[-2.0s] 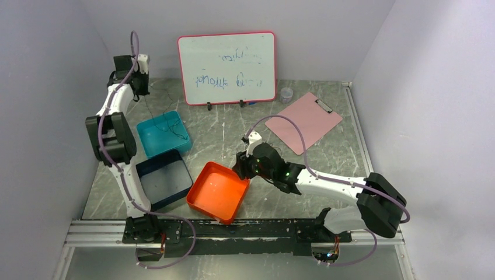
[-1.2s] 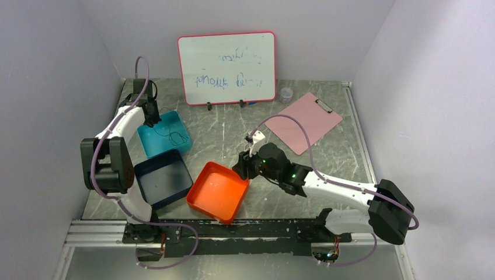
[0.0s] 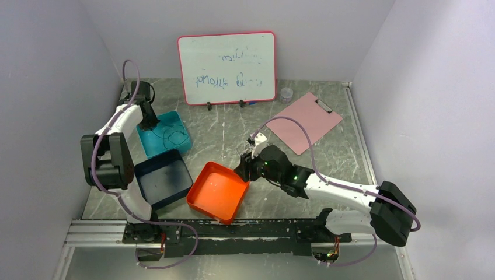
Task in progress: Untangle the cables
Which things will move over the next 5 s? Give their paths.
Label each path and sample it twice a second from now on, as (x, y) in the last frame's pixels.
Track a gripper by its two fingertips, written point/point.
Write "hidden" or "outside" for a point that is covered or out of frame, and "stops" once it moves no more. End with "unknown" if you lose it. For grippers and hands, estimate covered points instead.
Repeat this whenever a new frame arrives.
robot's left gripper: (152, 130)/(153, 129) (144, 128)/(155, 124) (159, 127)/(173, 125) (162, 141)/(173, 139) (161, 146)/(169, 144) (162, 149)/(163, 149) (159, 149)/(159, 149) (153, 138)/(154, 138) (153, 134)/(158, 133) (158, 149)/(162, 148) (158, 150)/(162, 149)

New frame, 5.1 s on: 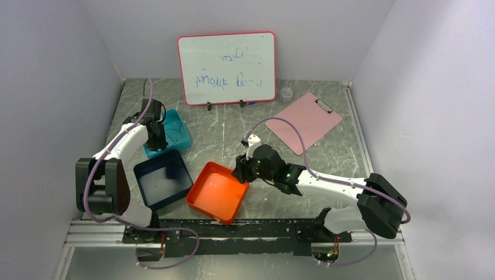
robot's left gripper: (158, 150)/(162, 149) (158, 147)/(162, 146) (158, 147)/(162, 147) (159, 150)/(162, 149) (156, 146)/(164, 145) (159, 150)/(166, 150) (154, 137)/(163, 136) (157, 128)/(167, 126) stops
robot's right gripper: (232, 173)/(240, 168) (232, 173)/(240, 168) (232, 173)/(240, 168) (232, 172)/(240, 168) (232, 172)/(240, 168) (232, 172)/(240, 168) (239, 163)/(248, 158) (276, 138)/(287, 138) (279, 147)/(289, 147) (277, 148)/(286, 148) (277, 145)/(285, 144)

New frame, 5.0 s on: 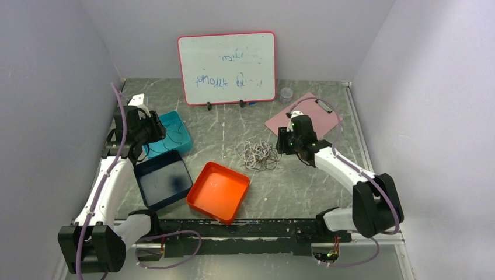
thin brown cable: (264, 158) (264, 158) (264, 156) (263, 146) (264, 143) (264, 142) (265, 128) (279, 90) (286, 76) (278, 94) (241, 133)
robot's left gripper: (156, 131)/(165, 129) (156, 131)/(165, 129) (155, 131)/(165, 129) (166, 123)/(179, 122) (233, 119)/(244, 123) (255, 127)/(266, 130) (260, 141)/(272, 145) (261, 142)/(271, 145) (259, 136)/(270, 139) (222, 108)/(236, 111) (174, 125)/(192, 123)
robot's right gripper: (277, 147)/(285, 146) (277, 151)/(283, 150) (280, 144)/(281, 144) (279, 119)/(280, 119) (276, 115)/(276, 115) (275, 113)/(276, 113) (276, 97)/(276, 96) (303, 64)/(303, 64) (313, 59)/(313, 59) (293, 79)/(293, 79) (241, 111)/(241, 111)

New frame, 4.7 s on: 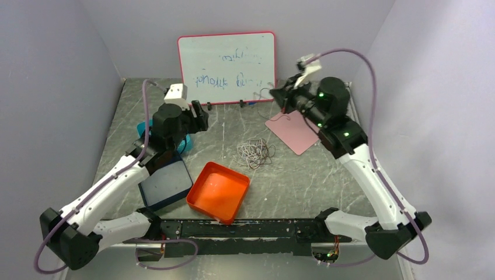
thin brown cable: (272, 106) (212, 157) (224, 190) (221, 196) (210, 196) stops
robot's left gripper: (191, 114)/(208, 114) (162, 127)/(181, 124) (162, 129)/(180, 126) (172, 134)/(189, 132) (175, 134)/(192, 133) (179, 133)/(196, 133) (199, 136)/(213, 140) (204, 138)/(217, 143) (206, 138)/(219, 142) (207, 138)/(219, 142) (216, 135)/(228, 139)
robot's right gripper: (270, 91)/(271, 90) (226, 137)/(226, 137) (228, 182)/(228, 182) (224, 184)/(224, 184) (217, 183)/(219, 181) (246, 147)/(257, 144) (274, 143)/(283, 142) (270, 159)/(278, 158) (267, 163)/(274, 162) (268, 160)/(270, 159) (267, 147)/(267, 147)

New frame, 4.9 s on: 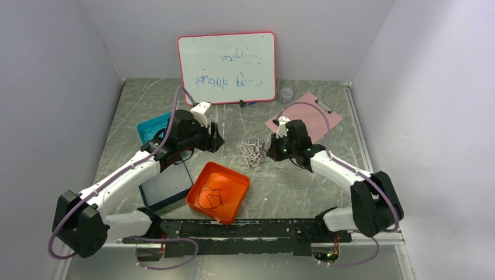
thin brown cable: (254, 152) (256, 149) (259, 146) (264, 142) (269, 139) (270, 120) (276, 110) (293, 100) (314, 91) (323, 94) (328, 101)
robot's left gripper: (212, 137)/(224, 141) (237, 130)/(250, 135) (249, 131)/(260, 135) (256, 141)/(265, 144) (262, 146)/(262, 146) (261, 146)/(262, 147) (260, 147)/(263, 148) (261, 147)/(264, 148) (256, 151)/(262, 152) (255, 151)/(260, 152) (248, 148)/(248, 149)
robot's right gripper: (268, 153)/(268, 153) (266, 135)/(266, 135) (267, 132)/(267, 132) (265, 124)/(265, 124) (270, 102)/(270, 102) (288, 73)/(288, 73) (303, 57)/(303, 57) (333, 40)/(333, 40) (382, 33)/(383, 33) (417, 39)/(418, 39) (401, 65)/(401, 65)

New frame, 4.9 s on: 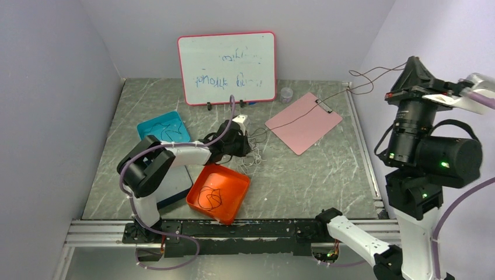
thin brown cable: (330, 97) (320, 116) (310, 135) (302, 151) (302, 151) (302, 151) (302, 151) (302, 150) (303, 147) (304, 143) (303, 142)
white cable: (249, 158) (247, 156) (245, 154) (243, 152) (243, 152) (243, 153) (243, 154) (244, 155) (240, 158) stops
robot's left gripper: (251, 150)/(251, 150) (239, 142)/(240, 142) (243, 138)/(244, 138) (246, 142)/(246, 142) (245, 141)/(246, 142) (246, 141)/(246, 141) (247, 142)/(247, 142) (246, 144)/(246, 144) (239, 145)/(245, 149) (240, 152)/(240, 152) (237, 139)/(246, 143)
robot's right gripper: (413, 56)/(413, 56) (342, 101)/(343, 101) (363, 123)/(367, 126) (357, 103)/(370, 113) (274, 141)/(285, 138) (255, 148)/(265, 140) (249, 139)/(256, 134) (250, 134)/(250, 134) (265, 134)/(265, 134) (283, 130)/(283, 130) (291, 125)/(292, 125)

